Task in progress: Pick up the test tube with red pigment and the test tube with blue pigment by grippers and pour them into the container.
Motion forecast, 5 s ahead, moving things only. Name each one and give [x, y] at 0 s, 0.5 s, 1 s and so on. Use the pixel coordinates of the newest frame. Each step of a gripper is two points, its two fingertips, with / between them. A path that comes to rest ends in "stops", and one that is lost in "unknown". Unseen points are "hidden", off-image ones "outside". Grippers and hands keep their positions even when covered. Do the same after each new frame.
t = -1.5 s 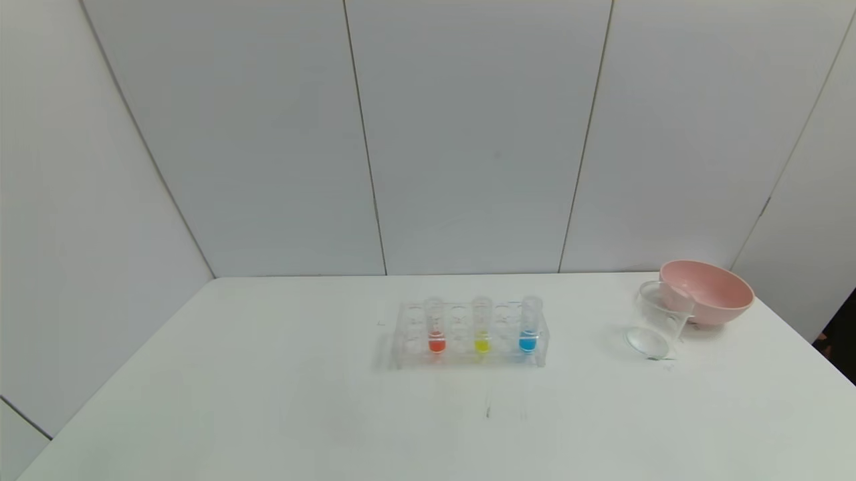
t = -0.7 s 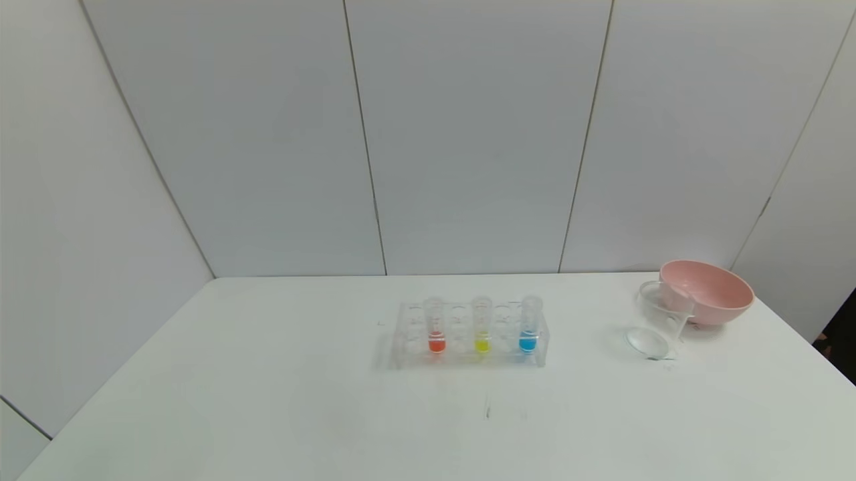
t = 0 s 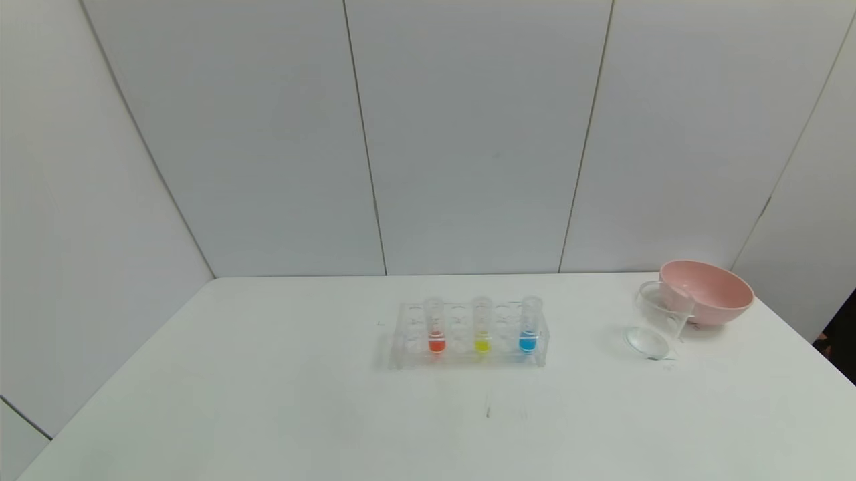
robot's right gripper: outside outside outside outside outside [723, 337]/[791, 319] [613, 352]/[686, 334] [528, 370]/[607, 353] [462, 365]/[540, 349] [409, 357]/[485, 340] [391, 343]/[461, 330]

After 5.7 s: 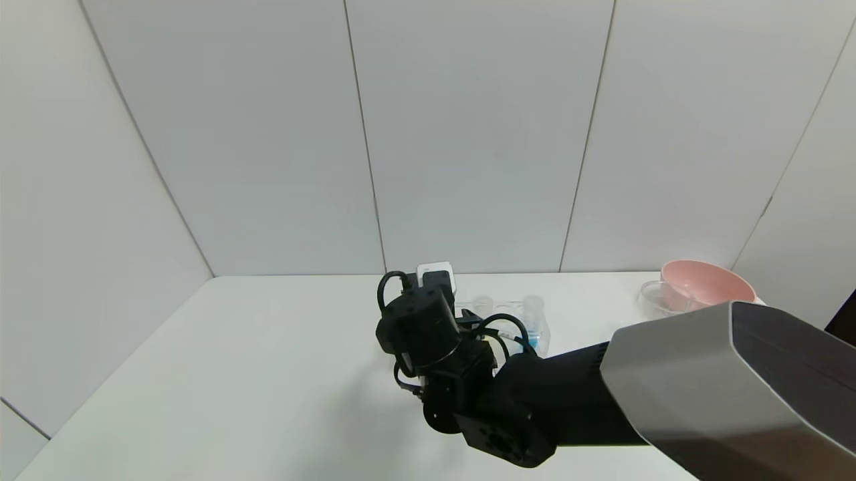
test tube with red pigment: hidden hidden hidden hidden hidden hidden hidden hidden [487, 347] [623, 348] [753, 327]
robot's right gripper: [403, 317]/[464, 310] [401, 310]/[460, 303] [411, 310]/[449, 306] [423, 309]/[439, 307] [421, 305]/[438, 303] [420, 284]/[439, 281] [422, 272]/[441, 270] [423, 291]/[442, 287] [466, 337]/[486, 327] [616, 335]/[633, 324] [751, 310]/[767, 301]

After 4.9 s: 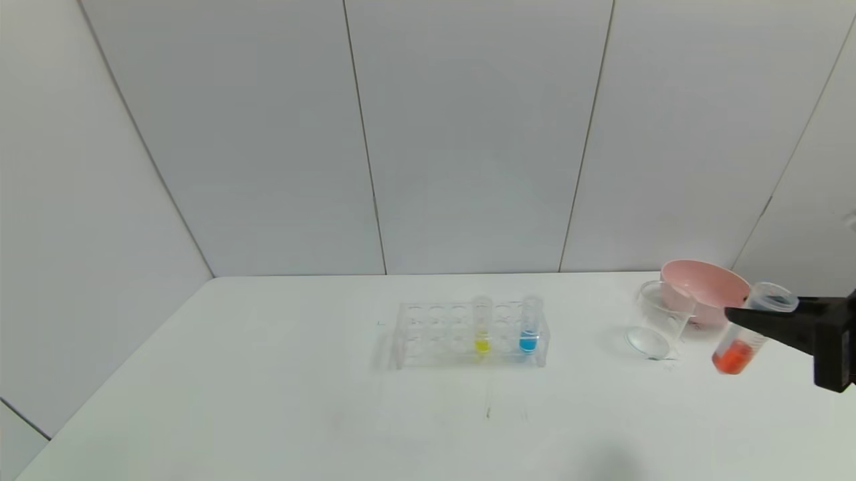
test tube with red pigment: [753, 329] [751, 313] [749, 297] [746, 282] [734, 281] [751, 277] [770, 275] [765, 271] [749, 267] [743, 268] [743, 270]
robot's right gripper: [738, 313]/[753, 304] [807, 301]/[821, 292] [786, 290]/[799, 281] [728, 274]/[739, 263] [713, 274]/[723, 263] [727, 281]/[734, 266] [748, 280]/[750, 263] [738, 277]/[738, 261] [732, 276]/[731, 259] [724, 279]/[723, 263] [724, 279]/[722, 262]

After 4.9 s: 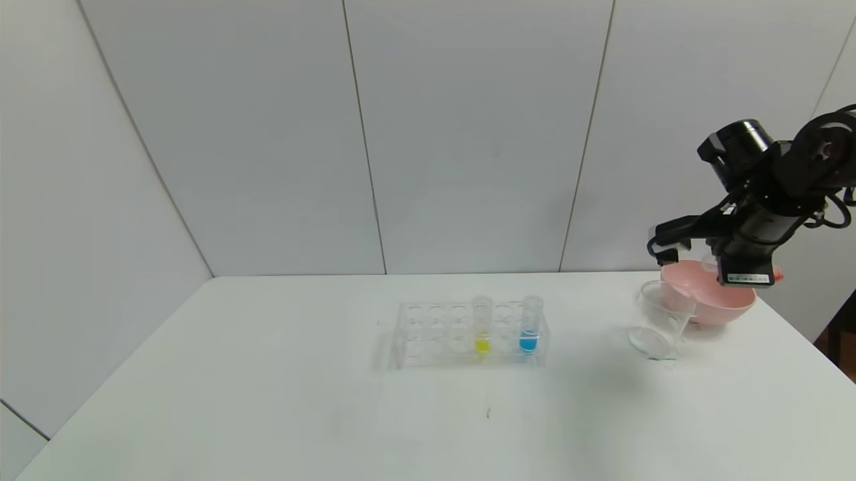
test tube with red pigment: [744, 269] [741, 273] [742, 275] [741, 271] [741, 265] [741, 262] [742, 262] [753, 260] [772, 258] [818, 242] [833, 246]
robot's right gripper: [723, 277]/[720, 260] [726, 282]/[722, 265] [729, 285]/[724, 268] [727, 280]/[722, 264] [726, 274]/[719, 258] [728, 272]/[720, 256] [728, 274]/[720, 257] [730, 271]/[724, 254] [746, 261]/[749, 245] [795, 228]/[804, 219] [820, 229]/[832, 224]

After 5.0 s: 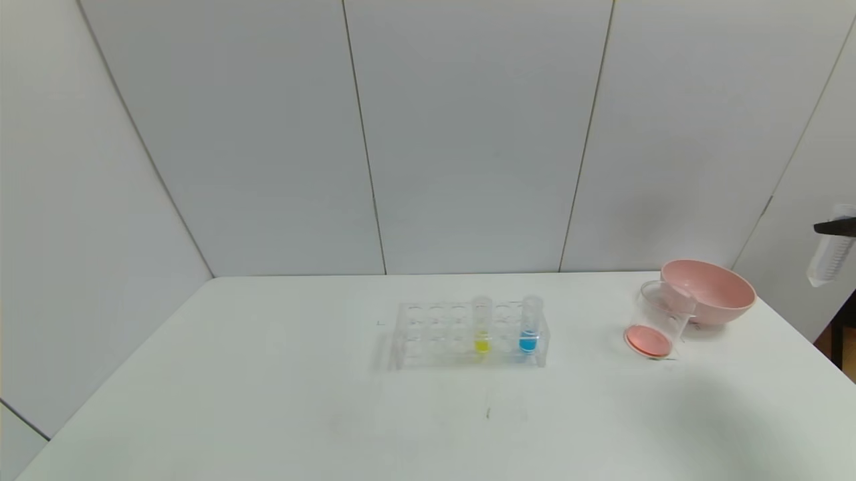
test tube with red pigment: [833, 246] [806, 278] [755, 267] [712, 264] [718, 261] [717, 277] [715, 290] stops
robot's right gripper: [820, 229]/[832, 224] [800, 265]/[810, 262] [749, 249]/[759, 246] [703, 245]/[714, 242] [710, 244]/[722, 242] [704, 248]/[729, 244] [717, 239]/[753, 235] [737, 238]/[782, 233] [740, 259]/[799, 256] [709, 307]/[783, 300] [661, 349]/[745, 342]

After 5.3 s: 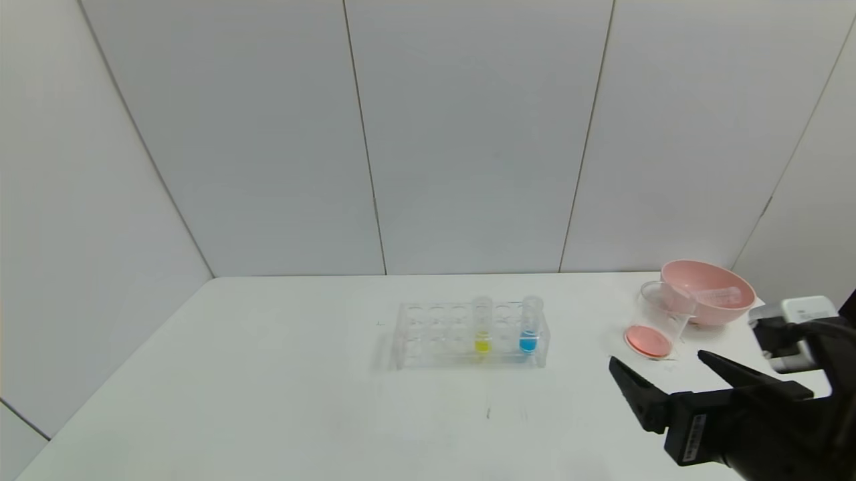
robot's right gripper: [618, 362]/[704, 355] [535, 359]/[611, 352] [522, 335]/[591, 333] [510, 323]/[574, 321] [503, 313]/[564, 311] [503, 312]/[563, 310] [524, 314]/[544, 313] [529, 312]/[545, 312] [538, 282]/[555, 281] [541, 267]/[559, 266] [541, 270]/[559, 268]

